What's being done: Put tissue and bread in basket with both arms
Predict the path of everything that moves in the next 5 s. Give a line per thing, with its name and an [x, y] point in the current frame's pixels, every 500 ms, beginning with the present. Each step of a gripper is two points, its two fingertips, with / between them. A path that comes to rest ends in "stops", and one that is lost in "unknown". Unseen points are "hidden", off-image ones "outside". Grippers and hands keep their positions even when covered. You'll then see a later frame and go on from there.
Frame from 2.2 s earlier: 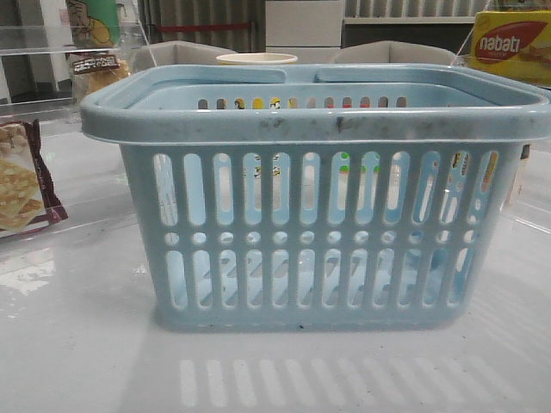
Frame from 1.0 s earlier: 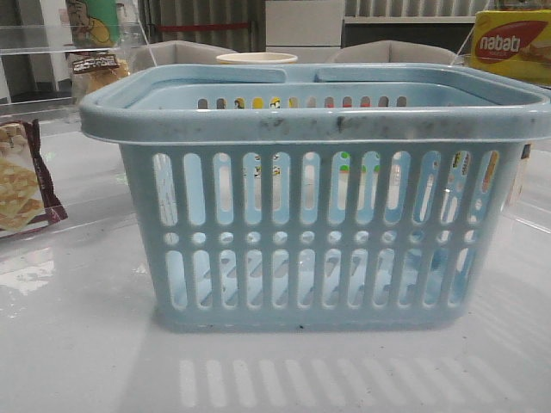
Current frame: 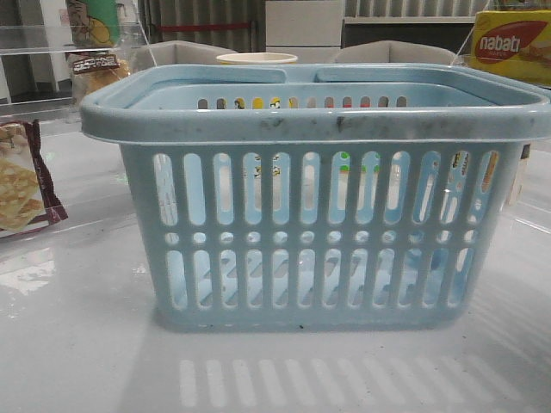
black tissue pack: hidden hidden hidden hidden hidden hidden hidden [381, 47] [351, 129] [380, 213] [403, 279]
robot's left gripper: outside outside outside outside outside outside outside outside outside outside [43, 49]/[90, 50]

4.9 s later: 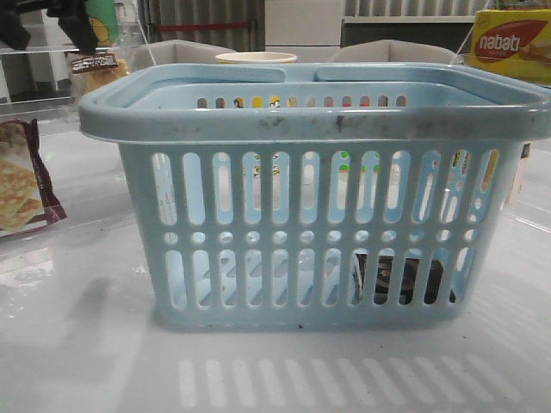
bread in clear wrapper: [100, 77] [100, 77] [150, 78] [234, 79] [317, 80] [300, 159] [283, 238] [281, 250] stops
robot's left gripper: [30, 40]/[81, 40] [75, 79]/[108, 79] [80, 55]/[91, 55] outside [278, 34]/[302, 33] outside outside outside outside outside outside

